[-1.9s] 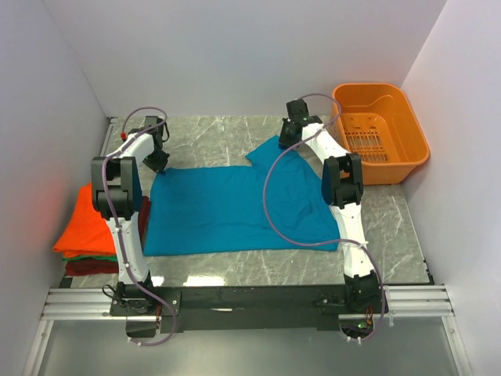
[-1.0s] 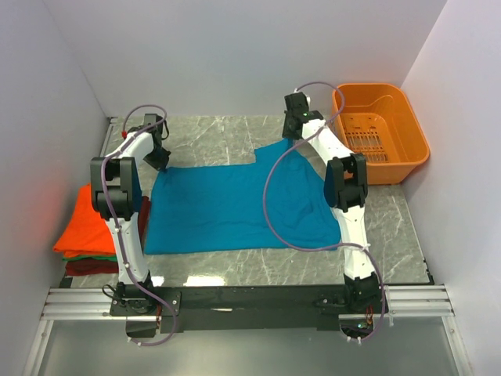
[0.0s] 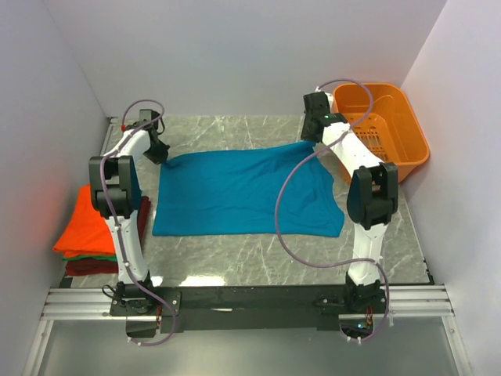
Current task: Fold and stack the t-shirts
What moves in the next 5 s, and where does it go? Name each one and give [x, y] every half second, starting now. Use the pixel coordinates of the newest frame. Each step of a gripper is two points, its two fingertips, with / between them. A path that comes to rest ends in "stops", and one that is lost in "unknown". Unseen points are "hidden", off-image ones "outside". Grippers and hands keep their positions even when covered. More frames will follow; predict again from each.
teal t-shirt: [247, 191] [248, 197] [248, 202] [248, 201] [248, 198] [249, 203] stops
robot's left gripper: [164, 162]/[164, 162] [161, 168]/[161, 168] [159, 172]/[159, 172] [157, 168]/[157, 168] [156, 156]/[156, 156] [158, 172]/[158, 172] [160, 183]/[160, 183] [160, 195]/[160, 195] [159, 201]/[161, 196] [157, 177]/[160, 172] [162, 185]/[165, 182]
robot's right gripper: [310, 139]/[310, 139] [318, 163]/[318, 163] [319, 171]/[319, 171] [319, 170]/[319, 170] [316, 159]/[316, 159] [319, 171]/[319, 171] [321, 180]/[321, 180] [320, 182]/[320, 182] [318, 188]/[319, 188] [288, 162]/[297, 164] [278, 171]/[286, 171]

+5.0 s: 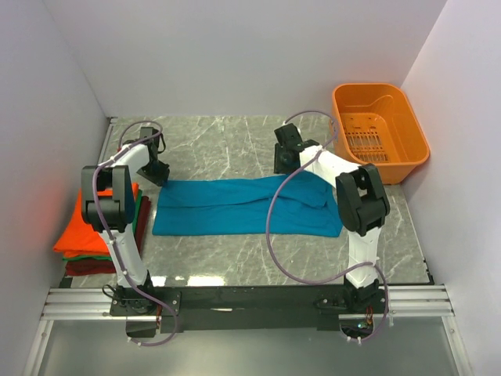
robot's left gripper: [162, 185]/[165, 182] [162, 182]/[165, 178] [168, 181]/[169, 180] [164, 180]/[164, 180] [161, 175]/[163, 172] [163, 160]/[169, 152] [191, 191]/[197, 185] stops
robot's right gripper: [278, 172]/[286, 172] [283, 176]/[290, 177] [283, 175]/[288, 175] [290, 172]/[290, 172] [287, 169]/[291, 170] [296, 161]/[305, 163] [299, 175]/[310, 178] [299, 183]/[308, 185] [301, 192]/[301, 192] [300, 192]/[303, 193] [300, 188]/[310, 191]

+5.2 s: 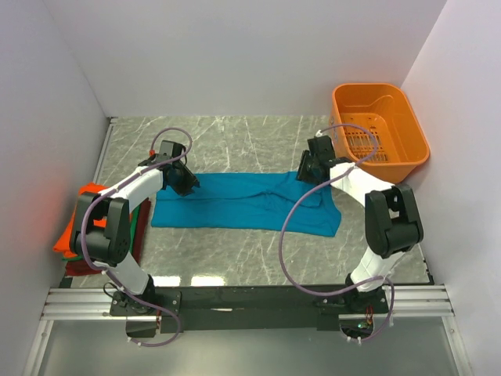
robot's left gripper: [194, 191]/[199, 186] [194, 191]/[199, 186] [195, 191]/[199, 187] [195, 191]/[199, 187] [195, 192]/[199, 188] [195, 192]/[200, 188] [195, 192]/[200, 188] [195, 192]/[199, 187] [195, 192]/[199, 187] [197, 192]/[202, 188] [202, 209]/[206, 206]
robot's right gripper: [298, 178]/[305, 180] [297, 184]/[301, 185] [299, 187]/[299, 187] [292, 198]/[292, 198] [290, 214]/[294, 215] [294, 199]/[298, 200] [292, 198]/[293, 198] [274, 203]/[275, 203] [270, 202]/[271, 202] [277, 199]/[280, 200] [284, 206]/[291, 208]

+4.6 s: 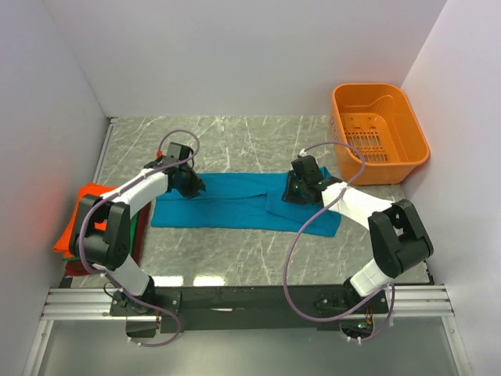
teal t-shirt: [248, 201] [248, 201] [243, 201] [239, 210] [245, 209] [246, 209] [251, 209] [261, 205] [264, 206] [260, 209] [260, 209]
robot's left gripper: [200, 193]/[205, 189] [203, 209]/[206, 207] [208, 222]/[211, 220] [242, 251]/[246, 249] [257, 230]/[261, 228] [231, 235]/[234, 234] [244, 245]/[246, 244] [272, 235]/[273, 235] [264, 245]/[265, 244] [258, 230]/[265, 228] [229, 144]/[238, 139]
robot's right gripper: [283, 199]/[287, 200] [283, 206]/[291, 208] [273, 188]/[282, 190] [261, 169]/[271, 168] [263, 157]/[275, 157] [276, 159]/[284, 160] [279, 161]/[284, 161] [278, 146]/[287, 149] [273, 136]/[285, 139] [276, 126]/[289, 129] [289, 138]/[301, 142]

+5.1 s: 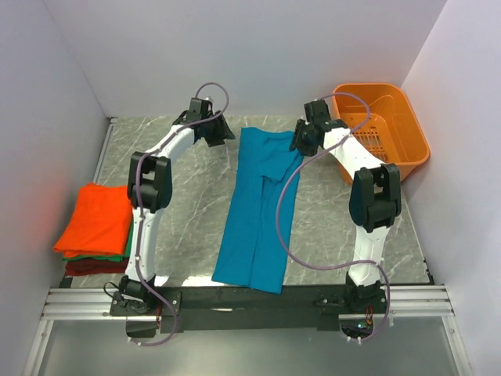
teal t-shirt: [260, 209] [260, 209] [259, 207] [257, 193] [253, 187] [253, 187] [253, 187] [253, 187] [253, 188] [253, 192] [253, 196]
robot's left gripper: [225, 143]/[235, 138] [234, 145]/[245, 141] [241, 140]/[244, 138] [219, 127]/[220, 126] [200, 133]/[207, 125] [206, 186]/[212, 181] [215, 237]/[221, 233] [218, 255]/[225, 253] [222, 255]/[222, 255] [221, 258]/[221, 258] [222, 271]/[222, 271]
robot's right gripper: [291, 150]/[300, 153] [292, 164]/[302, 168] [290, 156]/[297, 159] [282, 142]/[295, 147] [289, 157]/[301, 161] [286, 203]/[295, 206] [279, 244]/[288, 245] [281, 251]/[290, 251] [284, 253]/[284, 253] [289, 257]/[289, 257] [291, 265]/[291, 265]

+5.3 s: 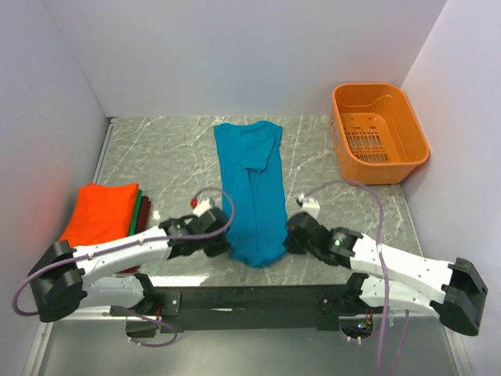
teal t-shirt: [252, 191] [252, 174] [252, 169] stops
robot's left gripper: [231, 248]/[231, 248] [232, 192]/[232, 192] [225, 182]/[225, 182] [226, 173]/[226, 173] [211, 175]/[219, 168] [241, 170]/[241, 170] [233, 169]/[233, 169] [229, 167]/[229, 167] [221, 160]/[221, 160] [230, 181]/[232, 179] [229, 209]/[231, 208]
robot's right gripper: [285, 242]/[285, 242] [279, 189]/[279, 189] [278, 173]/[278, 173] [279, 163]/[280, 164] [279, 161]/[286, 163] [252, 165]/[253, 165] [258, 164]/[259, 164] [273, 162]/[273, 163] [279, 160]/[280, 161] [263, 185]/[266, 186] [280, 204]/[283, 206]

